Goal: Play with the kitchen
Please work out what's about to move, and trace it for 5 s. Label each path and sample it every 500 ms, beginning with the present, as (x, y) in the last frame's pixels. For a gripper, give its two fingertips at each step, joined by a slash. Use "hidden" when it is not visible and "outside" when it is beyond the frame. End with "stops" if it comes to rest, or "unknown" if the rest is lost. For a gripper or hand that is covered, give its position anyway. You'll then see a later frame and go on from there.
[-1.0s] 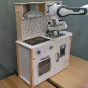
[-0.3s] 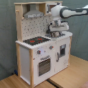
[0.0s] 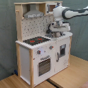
small steel pot: (56, 35) (58, 35) (60, 34) (59, 32) (58, 31) (57, 33) (56, 34) (54, 35) (53, 36) (53, 36) (53, 36)
gripper: (61, 35)/(61, 35) (63, 36)/(63, 36) (64, 35)/(64, 35) (63, 34)/(63, 34) (62, 33)/(62, 33) (60, 35)/(60, 35) (59, 35)/(59, 35) (58, 36)/(58, 36) (57, 37)/(57, 37) (55, 37)/(57, 38) (53, 37)/(58, 38)

